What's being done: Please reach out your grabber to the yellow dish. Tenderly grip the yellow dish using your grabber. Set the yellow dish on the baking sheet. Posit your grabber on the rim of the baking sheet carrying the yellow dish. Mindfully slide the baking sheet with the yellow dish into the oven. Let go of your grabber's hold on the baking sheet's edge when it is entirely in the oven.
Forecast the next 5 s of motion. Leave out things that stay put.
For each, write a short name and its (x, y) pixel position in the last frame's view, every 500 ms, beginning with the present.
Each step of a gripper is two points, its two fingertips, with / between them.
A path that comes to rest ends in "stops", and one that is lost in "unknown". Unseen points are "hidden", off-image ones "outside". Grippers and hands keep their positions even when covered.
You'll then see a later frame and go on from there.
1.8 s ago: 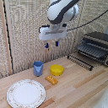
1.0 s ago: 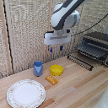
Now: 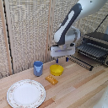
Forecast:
yellow dish: (57, 70) (57, 70) (57, 70) (56, 68) (55, 66) (55, 59) (57, 49) (62, 39) (70, 36) (78, 37) (83, 40)
gripper: (67, 60)/(59, 61) (68, 67)/(60, 68) (68, 69)/(59, 70) (64, 70)/(59, 71) (61, 69)/(61, 69) (62, 59)/(62, 59) (62, 51)/(62, 51) (68, 41)/(68, 41) (76, 38)/(76, 38) (83, 40)/(83, 40) (91, 42)/(91, 42)

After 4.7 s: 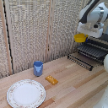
yellow dish: (81, 38) (85, 41) (90, 44) (90, 46) (90, 47) stops
gripper: (87, 40)/(86, 40) (94, 43)/(94, 43) (97, 46)/(97, 46) (97, 48)/(97, 48) (97, 49)/(96, 48) (102, 41)/(96, 39) (105, 32)/(96, 30) (105, 26)/(94, 25) (103, 23)/(92, 23) (104, 21)/(93, 22) (104, 20)/(93, 23)

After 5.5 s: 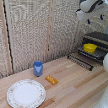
gripper: (102, 19)/(90, 23) (101, 19)/(90, 24) (102, 19)/(92, 26) (97, 23)/(89, 31) (91, 30)/(84, 38) (84, 37)/(79, 45) (81, 43)/(77, 50) (81, 47)/(77, 54) (83, 49)/(80, 56) (83, 51)/(81, 54) (83, 50)/(82, 52)

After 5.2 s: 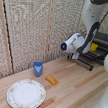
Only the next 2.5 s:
yellow dish: (91, 47) (92, 46) (94, 46) (96, 45) (99, 45) (99, 45)
gray baking sheet: (95, 49) (96, 48) (97, 48) (100, 47) (102, 46) (102, 46)
gripper: (83, 48)/(83, 51) (83, 50)/(83, 50) (86, 49)/(86, 50) (88, 49)/(88, 49) (91, 48)/(91, 48) (91, 47)/(90, 49)

